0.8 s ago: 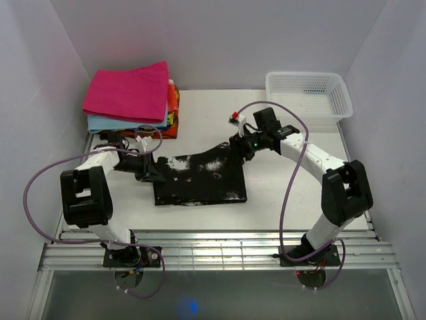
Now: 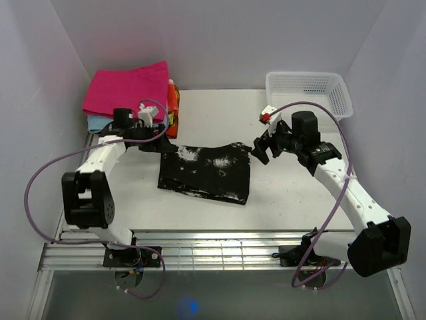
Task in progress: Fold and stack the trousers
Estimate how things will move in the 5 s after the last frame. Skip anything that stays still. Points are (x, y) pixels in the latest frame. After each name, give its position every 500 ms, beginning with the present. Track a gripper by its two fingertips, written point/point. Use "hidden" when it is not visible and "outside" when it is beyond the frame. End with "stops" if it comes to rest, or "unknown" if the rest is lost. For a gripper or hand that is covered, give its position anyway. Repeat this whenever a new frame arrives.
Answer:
black-and-white patterned trousers: (205, 172) (205, 172) (205, 172) (207, 170) (210, 169) (210, 171) (209, 172) (211, 175) (209, 163) (194, 125) (187, 88)
robot's left gripper: (159, 147)/(173, 149) (130, 135)/(145, 131) (142, 167)/(153, 158) (142, 178)/(152, 166) (156, 176)/(165, 164) (162, 180)/(172, 169) (169, 181)/(177, 169) (178, 181)/(183, 173) (186, 150)/(188, 150) (180, 105)/(182, 106) (181, 79)/(184, 80)
robot's right gripper: (251, 153)/(264, 137) (194, 187)/(196, 163) (193, 195)/(192, 174) (194, 181)/(194, 180) (194, 182)/(194, 180) (194, 184)/(195, 182) (193, 182)/(194, 181) (194, 187)/(195, 186) (203, 187)/(207, 169) (241, 165)/(252, 147) (248, 166)/(258, 148)

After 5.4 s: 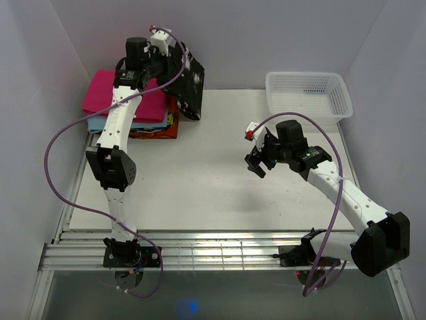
black-and-white patterned trousers: (182, 80) (177, 67) (168, 65) (145, 80) (137, 87) (132, 88) (127, 90) stops
robot's left gripper: (179, 70)/(182, 71) (174, 56)/(177, 57) (164, 47)/(167, 49) (117, 70)/(119, 71) (112, 81)/(114, 81) (83, 72)/(103, 76) (45, 59)/(70, 65) (75, 99)/(82, 100) (86, 119)/(94, 118) (76, 102)/(90, 99) (84, 143)/(106, 143)
robot's right gripper: (248, 167)/(259, 149) (249, 168)/(259, 150) (248, 166)/(259, 148) (248, 167)/(259, 148) (249, 169)/(259, 151) (248, 171)/(258, 153) (249, 172)/(259, 154) (249, 175)/(259, 156) (252, 176)/(262, 157) (258, 174)/(270, 156) (287, 165)/(305, 153)

